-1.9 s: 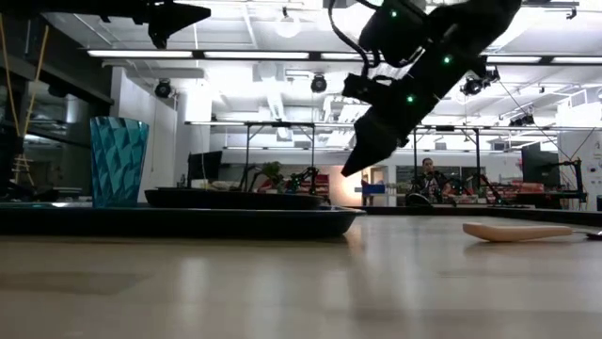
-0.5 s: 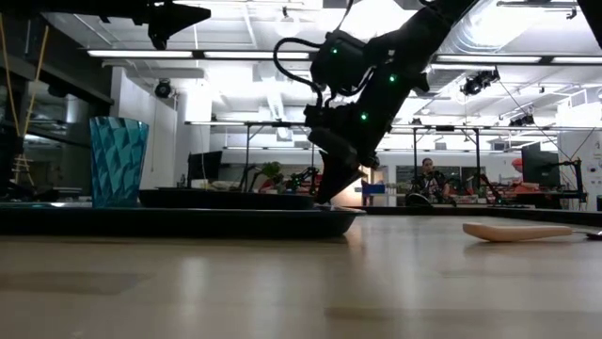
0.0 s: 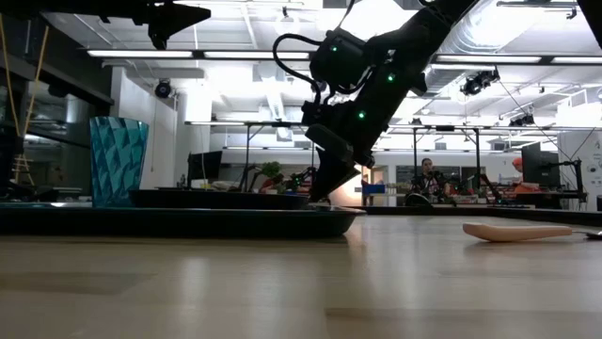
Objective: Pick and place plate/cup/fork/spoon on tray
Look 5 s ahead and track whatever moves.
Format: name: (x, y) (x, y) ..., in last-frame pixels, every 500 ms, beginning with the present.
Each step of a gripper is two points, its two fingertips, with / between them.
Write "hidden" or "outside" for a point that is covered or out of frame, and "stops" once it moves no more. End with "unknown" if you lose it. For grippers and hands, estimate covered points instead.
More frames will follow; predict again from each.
right gripper: (309, 198)/(314, 201) (303, 190)/(307, 193) (306, 201)/(311, 204) (307, 206)/(312, 209) (314, 194)/(319, 197) (356, 178)/(367, 182) (422, 184)/(447, 186) (487, 189)/(527, 190) (531, 204)/(578, 206) (543, 233)/(585, 239) (559, 237)/(575, 242)

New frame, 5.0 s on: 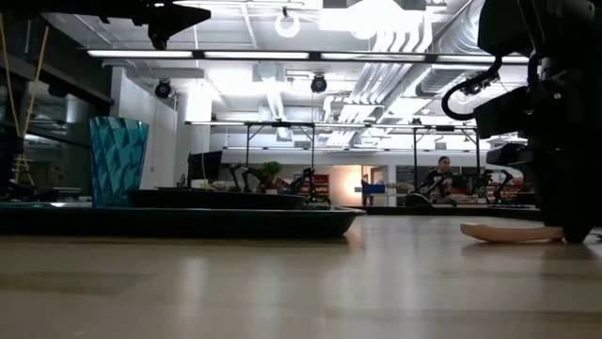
fork with wooden handle: (535, 233) (442, 144) (356, 148) (327, 184) (318, 191) (314, 193) (316, 200) (317, 206) stops
right gripper: (559, 237)/(575, 242) (458, 150)/(465, 153) (363, 147)/(372, 149) (331, 173)/(341, 175) (319, 179)/(330, 181) (312, 182)/(324, 185) (311, 191)/(326, 193) (310, 199)/(328, 200) (330, 191)/(352, 195) (379, 171)/(400, 178) (459, 155)/(471, 159)

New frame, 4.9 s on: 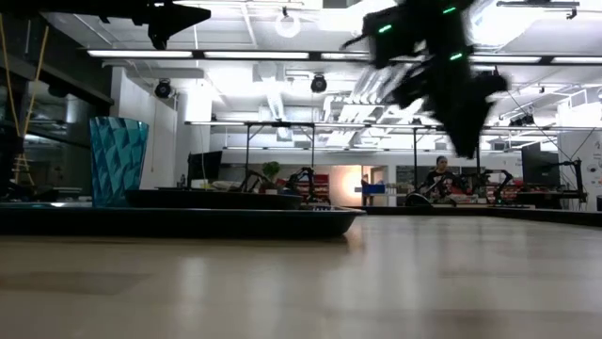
metal spoon: hidden hidden hidden hidden hidden hidden hidden hidden hidden (328, 49) (303, 57)
left gripper: (211, 10)/(211, 14) (211, 9)/(211, 13) (211, 8)/(211, 12) (211, 5)/(211, 10) (211, 3)/(211, 8) (211, 3)/(211, 7) (211, 2)/(211, 7) (212, 1)/(212, 6) (214, 0)/(214, 5) (247, 0)/(248, 5) (266, 4)/(264, 15)
right gripper: (459, 155)/(471, 159) outside outside outside outside outside outside outside (388, 38)/(391, 42) (320, 53)/(325, 57) (298, 63)/(304, 66)

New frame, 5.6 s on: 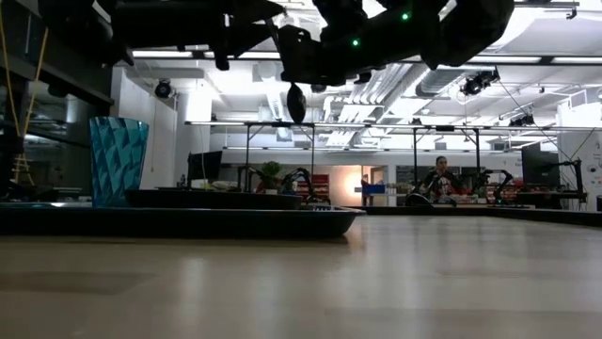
metal spoon: (285, 69) (287, 73) (286, 77) (274, 69) (262, 61) (259, 58) (265, 60) (267, 62) (267, 62) (268, 62) (316, 99)
left gripper: (285, 9)/(276, 30) (282, 25)/(280, 29) (281, 33)/(279, 37) (275, 36)/(274, 41) (270, 39)/(268, 45) (273, 45)/(271, 52) (284, 52)/(282, 59) (285, 53)/(285, 61) (286, 55)/(286, 64) (287, 57)/(287, 68) outside
right gripper: (281, 74)/(288, 77) (282, 78)/(289, 81) (277, 82)/(286, 86) (273, 63)/(284, 79) (269, 44)/(282, 72) (267, 36)/(280, 70) (268, 42)/(277, 73) (269, 47)/(271, 70) (267, 53)/(269, 68) (266, 58)/(267, 65) (313, 94)/(315, 100)

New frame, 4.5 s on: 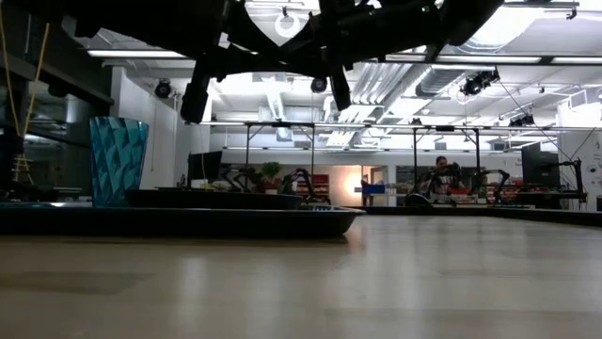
metal spoon: (268, 62) (316, 99) (364, 135) (362, 155) (334, 163) (337, 171) (337, 172) (327, 182) (315, 197) (311, 204) (307, 204)
left gripper: (287, 57)/(287, 68) outside outside outside (198, 2)/(198, 8) (198, 2)/(198, 8) (199, 1)/(199, 3) stops
right gripper: (266, 58)/(267, 65) (313, 94)/(315, 100) (359, 129)/(362, 135) (356, 148)/(359, 155) (326, 156)/(331, 164) (330, 168)/(334, 172) (331, 170)/(336, 174) (323, 180)/(328, 182) (312, 195)/(318, 197) (308, 204)/(314, 206) (304, 204)/(310, 206)

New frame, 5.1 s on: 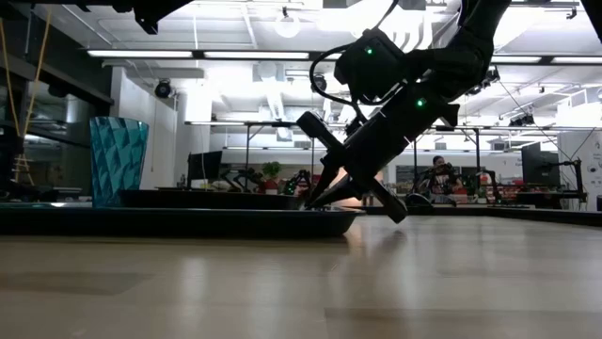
left gripper: (198, 0)/(198, 0) (198, 0)/(198, 0) (198, 0)/(198, 0) (195, 1)/(195, 12) (185, 17)/(185, 29) (174, 47)/(174, 55) (164, 76)/(164, 82) (161, 87)/(161, 93) (162, 91)/(162, 98) (162, 92)/(162, 99) (157, 71)/(157, 77)
right gripper: (304, 204)/(309, 206) (302, 200)/(316, 209) (325, 155)/(338, 165) (385, 113)/(393, 121) (422, 99)/(429, 109) (432, 101)/(437, 112) (433, 99)/(437, 110) (450, 109)/(454, 115) (456, 105)/(459, 110) (457, 113)/(460, 118) (458, 117)/(461, 122)

